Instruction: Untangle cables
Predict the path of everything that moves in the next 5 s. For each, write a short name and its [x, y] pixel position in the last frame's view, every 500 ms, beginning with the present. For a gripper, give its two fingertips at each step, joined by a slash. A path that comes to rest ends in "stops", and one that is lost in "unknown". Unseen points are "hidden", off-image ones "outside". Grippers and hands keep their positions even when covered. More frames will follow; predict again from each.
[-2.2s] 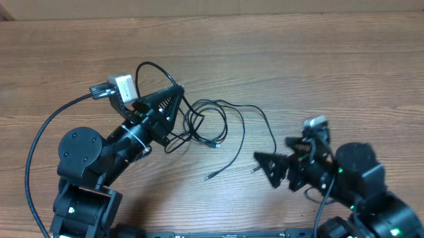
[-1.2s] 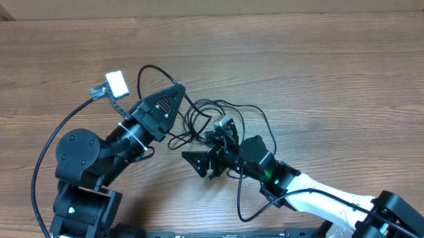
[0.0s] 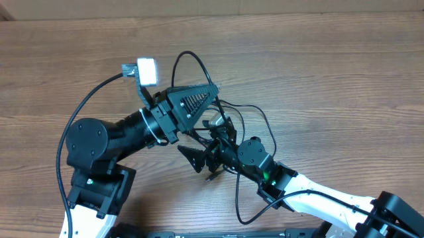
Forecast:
thick black cable with silver tips: [200, 108] [216, 116] [219, 119] [219, 122] [205, 127] [206, 138] [219, 152] [246, 157] [272, 89] [291, 119] [333, 89]
robot's left gripper: [218, 90]/[218, 90] [240, 111]/[240, 111] [244, 115]/[244, 115] [244, 114]/[244, 114] [220, 90]/[220, 90] [184, 93]/[188, 87] [181, 114]/[192, 94] [180, 124]/[193, 103] [169, 141]/[184, 115] [163, 140]/[179, 114] [163, 140]/[179, 114]
robot's right gripper: [181, 144]/[204, 122] [185, 134]/[208, 114] [191, 121]/[210, 108] [188, 124]/[190, 122] [192, 143]/[192, 143] [197, 174]/[197, 174] [206, 178]/[206, 178] [244, 158]/[244, 158] [248, 108]/[248, 107] [273, 130]/[273, 130] [321, 104]/[321, 104]

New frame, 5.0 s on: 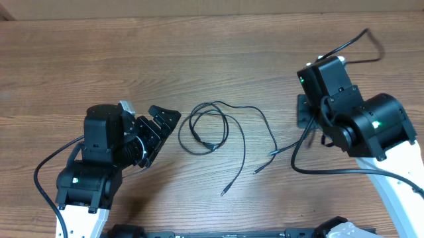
thick black cable with silver tips: [333, 89] [361, 106] [371, 104] [372, 110] [373, 112] [374, 111] [374, 111] [374, 111] [390, 114] [415, 132] [417, 159]
robot's right gripper: [321, 104]/[321, 104] [413, 87]/[413, 87] outside outside [367, 68]/[396, 88] [319, 91]/[347, 104] [315, 105]/[335, 114] [312, 110]/[320, 113] [370, 107]/[370, 107] outside outside

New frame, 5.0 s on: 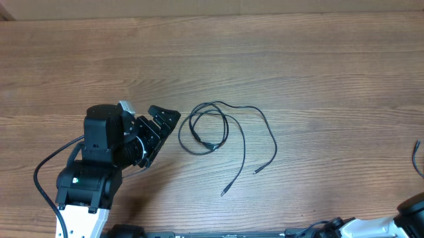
robot's right gripper: outside [400, 87]/[410, 116] [300, 110]/[326, 124] [273, 147]/[299, 153] [277, 165]/[304, 167] [271, 156]/[294, 166] [251, 130]/[264, 140] [217, 142]/[228, 154] [224, 132]/[229, 144] [219, 134]/[225, 145] [219, 134]/[224, 145]

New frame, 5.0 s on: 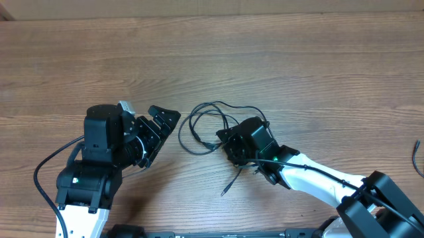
thin kinked black cable: [232, 127] [231, 127] [231, 129] [231, 132] [231, 132] [231, 132] [231, 132] [231, 132] [228, 134] stops
robot's right gripper: [219, 134]/[224, 145] [216, 133]/[220, 140] [216, 140]/[220, 147] [211, 151]/[216, 155] [218, 140]/[228, 148] [215, 156]/[225, 165] [214, 152]/[220, 159] [219, 159]/[219, 159] [215, 151]/[215, 151] [236, 153]/[236, 153] [253, 145]/[253, 145]

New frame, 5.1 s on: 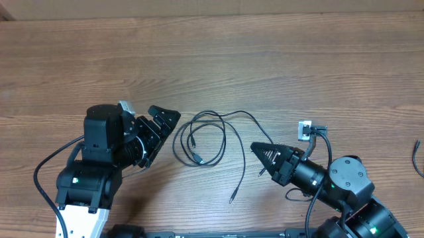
thin kinked black cable: [228, 136] [228, 136] [228, 136] [227, 135] [228, 132] [238, 126] [242, 122] [250, 123] [249, 123] [247, 126] [246, 129]
smooth black USB cable: [209, 146] [209, 146] [209, 146] [209, 145] [210, 143] [218, 141] [220, 142] stops
robot's right gripper: [254, 145]/[254, 145] [257, 139]/[262, 140] [226, 150]/[241, 159] [211, 154]/[214, 158] [211, 139]/[211, 139] [221, 141]/[221, 141] [248, 112]/[248, 112] [241, 115]/[241, 115] [241, 109]/[241, 109] [240, 111]/[240, 111] [239, 116]/[239, 116]

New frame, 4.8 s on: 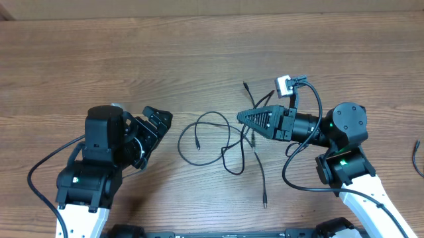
thin kinked black cable: [246, 128] [245, 131] [244, 132] [244, 132] [244, 132] [244, 132] [243, 132] [241, 129] [277, 132] [306, 141] [312, 149]
smooth black USB cable: [222, 144] [222, 144] [222, 144] [222, 144] [222, 144] [222, 144] [219, 137] [215, 131] [213, 129] [213, 126] [214, 123]
robot's left gripper: [153, 142]/[170, 114] [179, 127]/[202, 108] [189, 125]/[218, 123] [201, 100]/[221, 120] [209, 113]/[224, 133] [216, 112]/[229, 131] [219, 116]/[219, 116] [177, 117]/[177, 117] [185, 122]/[186, 122] [187, 122]/[188, 122] [184, 126]/[184, 126]
robot's right gripper: [240, 115]/[240, 115] [239, 119]/[239, 119] [238, 121]/[238, 121] [238, 121]/[238, 121] [238, 121]/[238, 121] [238, 121]/[238, 121] [238, 122]/[238, 122] [247, 113]/[247, 113] [331, 129]/[331, 129] [421, 148]/[421, 148] outside

